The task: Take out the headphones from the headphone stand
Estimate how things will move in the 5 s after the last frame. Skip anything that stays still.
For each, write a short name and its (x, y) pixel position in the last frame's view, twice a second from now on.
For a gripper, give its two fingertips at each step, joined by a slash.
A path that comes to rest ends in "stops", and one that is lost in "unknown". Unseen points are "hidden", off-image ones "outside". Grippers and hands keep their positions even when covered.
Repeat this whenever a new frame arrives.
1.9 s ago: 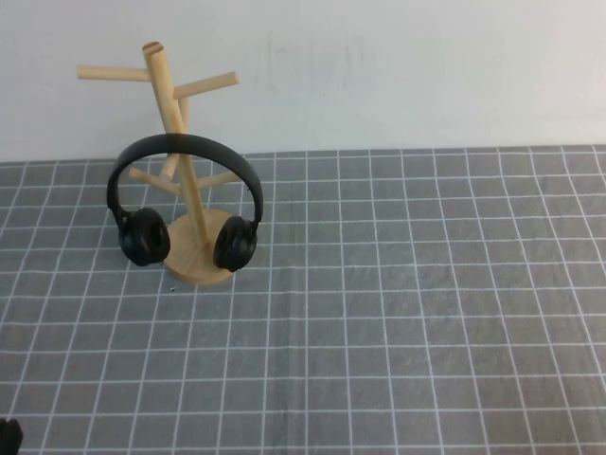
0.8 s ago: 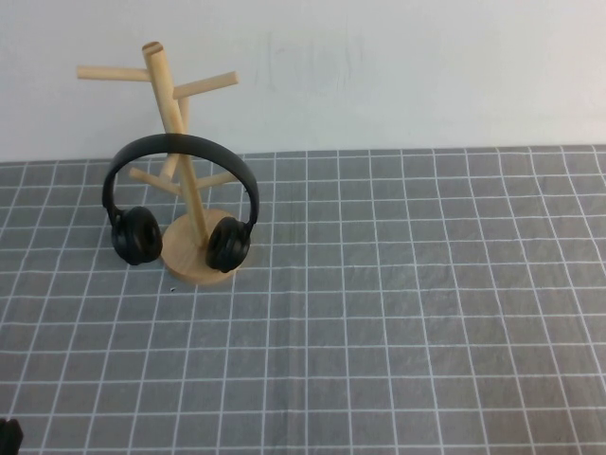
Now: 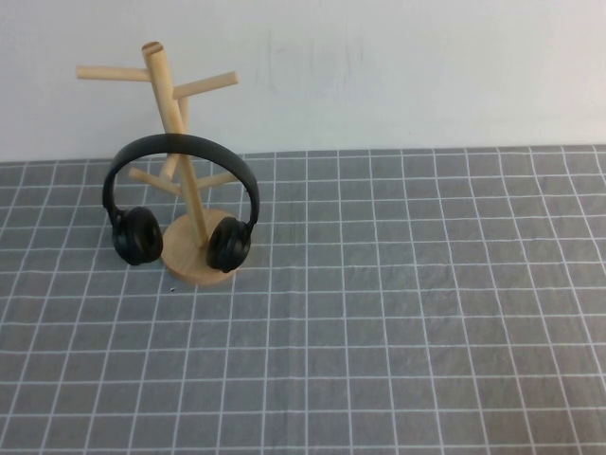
black headphones: (181, 202) (184, 202) (183, 202) (181, 202) (182, 202) (182, 202) (181, 202) (181, 202) (183, 202) (185, 200) (184, 189)
robot's left gripper: outside outside outside (11, 212)/(11, 212) (49, 190)/(75, 199) (84, 187)/(121, 209) (76, 164)/(113, 184) (84, 159)/(120, 177) (103, 156)/(138, 172) (114, 161)/(122, 164) (122, 130)/(127, 131)

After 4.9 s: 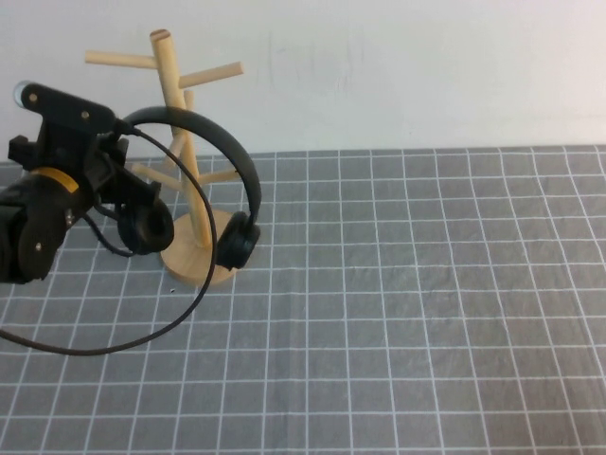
black headphones: (186, 189) (178, 189) (186, 264) (195, 340) (194, 373) (193, 379) (195, 383) stops
robot's left gripper: (119, 144)/(123, 146) (104, 136)/(109, 138) (87, 278)/(92, 280) (129, 351)/(133, 353) (139, 336)/(143, 337) (124, 361)/(130, 362) (121, 363)/(134, 366) (113, 269)/(114, 269) (3, 312)/(3, 312) outside outside

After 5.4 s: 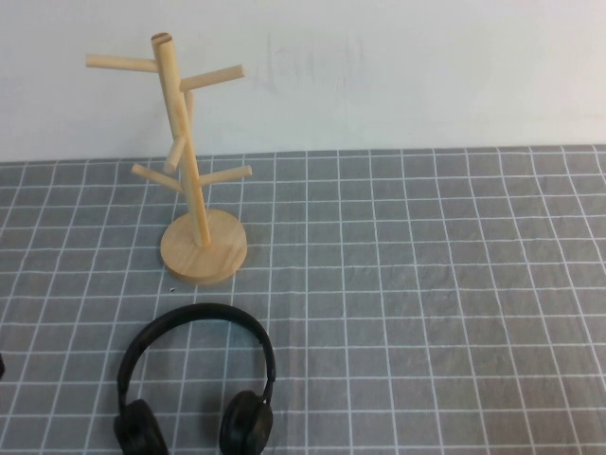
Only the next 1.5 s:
robot's left gripper: outside (4, 374)/(4, 374) (11, 441)/(11, 441) (11, 441)/(11, 441)

